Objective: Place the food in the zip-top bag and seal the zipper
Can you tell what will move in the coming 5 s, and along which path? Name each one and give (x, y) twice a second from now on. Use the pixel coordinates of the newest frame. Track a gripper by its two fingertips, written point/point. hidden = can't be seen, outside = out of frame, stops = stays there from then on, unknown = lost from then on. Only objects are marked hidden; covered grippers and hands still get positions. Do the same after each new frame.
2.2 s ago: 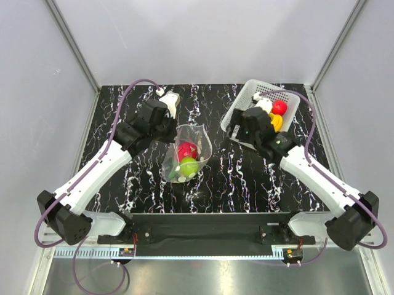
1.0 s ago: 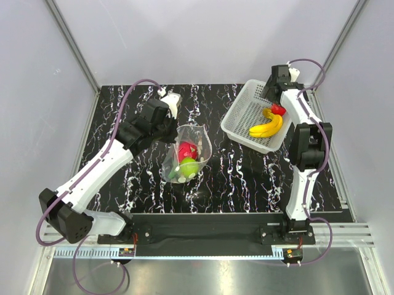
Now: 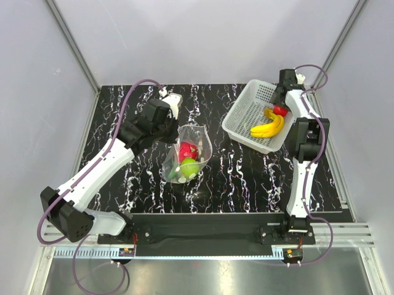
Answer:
round red tomato: (281, 109) (278, 97) (245, 97) (207, 134) (192, 148) (176, 159) (177, 159) (177, 155) (178, 150) (175, 151) (174, 151)
clear polka-dot zip-top bag: (187, 154) (187, 154) (187, 154) (187, 154) (184, 155) (181, 157) (180, 157) (180, 155) (180, 155) stops
green apple: (189, 167) (189, 167) (189, 167) (189, 167) (185, 170) (181, 172) (180, 172) (179, 171) (178, 170) (173, 170) (170, 170)
robot's right gripper: (277, 104)/(289, 110) (275, 90)/(288, 97) (245, 90)/(259, 94) (203, 133)/(216, 132) (190, 144)/(204, 142) (171, 158)/(185, 154) (168, 159)/(184, 155) (178, 153)/(189, 150) (179, 157)/(183, 156) (184, 162)/(185, 162) (181, 170)/(181, 170)

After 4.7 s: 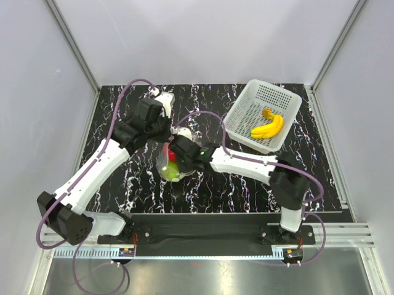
yellow banana bunch: (269, 125) (269, 125) (269, 125) (269, 125) (269, 125) (269, 125) (269, 125) (269, 125) (269, 125) (269, 122) (267, 116)
robot's right gripper: (181, 167)/(181, 167) (182, 164)/(182, 164) (189, 160)/(202, 158) (193, 160)/(202, 160) (193, 145)/(193, 145) (200, 142)/(200, 142) (193, 140)/(207, 138) (243, 119)/(260, 124) (256, 129)/(275, 136) (257, 125)/(273, 133) (258, 119)/(274, 127)

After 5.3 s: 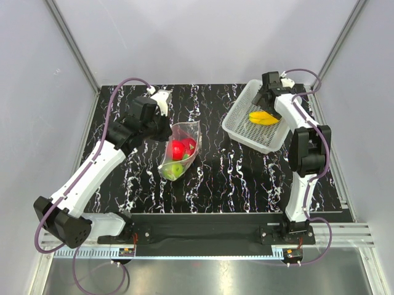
round red tomato: (177, 150) (177, 150) (178, 150) (182, 152) (189, 155) (211, 162) (210, 161) (209, 162) (207, 162) (207, 165) (207, 168)
yellow banana bunch: (266, 114) (265, 114) (262, 118) (255, 126) (250, 137) (248, 158) (240, 157) (229, 158) (218, 158) (213, 162) (213, 166)
clear polka-dot zip-top bag: (182, 150) (182, 150) (183, 151) (187, 153) (193, 156) (205, 159) (204, 159) (201, 160) (198, 160) stops
green apple: (174, 170) (174, 170) (174, 170) (176, 171) (180, 172) (193, 175) (193, 175) (192, 175) (190, 175) stops
red dragon fruit with green tips: (188, 147) (188, 147) (188, 147) (191, 147) (193, 148) (193, 155) stops
robot's left gripper: (171, 132)/(172, 132) (172, 133)/(172, 133) (172, 133)/(172, 133) (173, 133)/(173, 133) (194, 138)/(194, 138) (212, 140)/(212, 140) (209, 140)/(209, 140) (204, 141)/(204, 141) (202, 138)/(202, 138) (201, 139)/(201, 139) (199, 137)/(199, 137)
robot's right gripper: (259, 106)/(275, 116) (262, 111)/(275, 123) (264, 118)/(271, 123) (254, 108)/(263, 111) (251, 140)/(261, 141) (249, 162)/(259, 164) (241, 162)/(252, 163) (225, 150)/(235, 151) (218, 155)/(229, 155) (209, 155)/(230, 154) (212, 156)/(230, 156)

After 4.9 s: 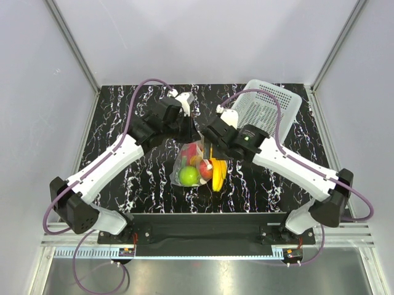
round red tomato: (207, 168) (205, 168) (201, 166) (194, 165) (188, 163) (183, 158) (179, 154) (173, 153) (185, 150) (191, 158) (193, 163)
yellow banana bunch: (213, 167) (211, 164) (207, 163) (196, 163) (183, 157) (173, 146) (167, 140) (170, 138) (182, 135) (187, 142) (188, 148)
clear polka-dot zip-top bag: (196, 162) (196, 160) (193, 158) (187, 156) (180, 153) (175, 149) (172, 147) (169, 147) (185, 145) (188, 152) (189, 156)
green apple: (188, 176) (187, 175) (183, 173) (176, 170) (167, 167) (164, 165) (163, 163) (160, 168) (178, 170) stops
red dragon fruit with green tips: (191, 154) (191, 153) (189, 152) (186, 152) (183, 152) hidden hidden hidden (199, 147) (202, 153) (202, 156)
robot's left gripper: (200, 137)/(200, 137) (194, 135)/(194, 135) (187, 131)/(187, 131) (180, 131)/(180, 131) (177, 130)/(178, 130) (170, 128)/(170, 128) (165, 127)/(165, 127) (165, 127)/(165, 127) (174, 122)/(174, 122) (189, 129)/(189, 129) (185, 135)/(185, 135)
robot's right gripper: (208, 153)/(227, 153) (222, 173)/(237, 173) (217, 185)/(221, 185) (200, 189)/(203, 188) (182, 164)/(187, 162) (178, 149)/(186, 146) (178, 141)/(180, 141) (177, 142)/(177, 142) (188, 134)/(188, 134) (195, 142)/(195, 142) (192, 144)/(192, 144)

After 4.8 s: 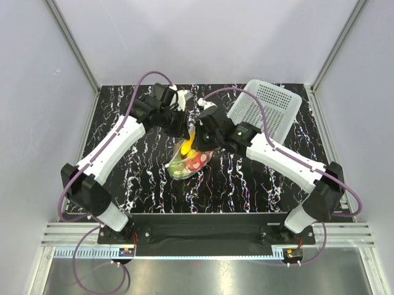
round red tomato: (195, 162) (190, 163) (188, 161) (194, 166) (204, 171) (201, 168) (206, 171) (208, 173) (209, 174) (210, 175) (212, 176)
yellow banana bunch: (189, 146) (186, 149) (186, 146) (188, 152) (193, 161) (197, 154) (199, 160) (199, 162) (200, 162) (202, 162) (204, 164)
clear polka-dot zip-top bag: (190, 155) (188, 157) (187, 151) (191, 153) (197, 162) (198, 158) (204, 166) (206, 168) stops
green apple: (178, 169) (175, 172) (171, 161) (176, 163) (187, 177) (185, 176) (193, 181) (195, 182) (196, 183) (197, 184) (199, 186)
red dragon fruit with green tips: (203, 156) (202, 157) (200, 155) (202, 158) (209, 162) (210, 160) (216, 163) (218, 164) stops
robot's left gripper: (189, 138)/(189, 138) (186, 136)/(187, 136) (187, 153)/(187, 153) (190, 131)/(190, 131) (193, 157)/(193, 157) (198, 136)/(198, 136) (201, 148)/(201, 148) (203, 151)/(203, 151) (203, 151)/(203, 151) (203, 150)/(203, 150) (204, 152)/(205, 153)
robot's right gripper: (193, 146)/(193, 146) (191, 144)/(191, 144) (188, 156)/(188, 156) (197, 138)/(197, 138) (200, 156)/(200, 156) (202, 141)/(202, 141) (203, 149)/(203, 149) (205, 149)/(206, 149) (201, 145)/(218, 148) (200, 135)/(215, 142) (203, 140)/(215, 146)

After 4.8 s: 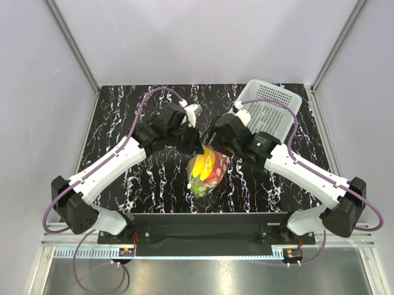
round red tomato: (212, 176) (212, 176) (212, 176) (212, 175) (213, 172) (217, 170) (221, 169) (222, 169) (220, 169) (215, 168) (213, 167)
yellow banana bunch: (204, 163) (204, 165) (204, 164) (205, 162) (208, 159) (213, 157) (217, 156) (218, 156) (216, 156) (211, 154) (209, 153)
clear polka-dot zip-top bag: (207, 168) (207, 168) (208, 168) (208, 166) (211, 163) (215, 162) (218, 162) (218, 162) (217, 161) (215, 160) (213, 161)
green apple: (199, 186) (199, 186) (199, 186) (199, 185) (197, 180) (201, 178) (206, 178) (207, 178) (205, 177) (201, 175) (198, 172)
red dragon fruit with green tips: (219, 163) (220, 163) (220, 162) (221, 161) (224, 159) (228, 157) (230, 156) (231, 156) (230, 156) (229, 157) (228, 159)
robot's left gripper: (203, 152)/(204, 152) (204, 154)/(208, 155) (200, 153)/(210, 157) (173, 159)/(190, 168) (178, 172)/(192, 182) (183, 169)/(196, 180) (189, 165)/(199, 177) (194, 169)/(203, 181) (203, 174)/(205, 176) (194, 165)/(195, 165) (189, 160)/(189, 160)
robot's right gripper: (201, 139)/(216, 146) (206, 142)/(214, 146) (209, 145)/(209, 145) (212, 144)/(212, 144) (221, 140)/(221, 140) (226, 139)/(226, 139) (228, 139)/(228, 139) (228, 139)/(228, 139) (228, 139)/(228, 139) (230, 135)/(244, 138) (211, 148)/(220, 138)

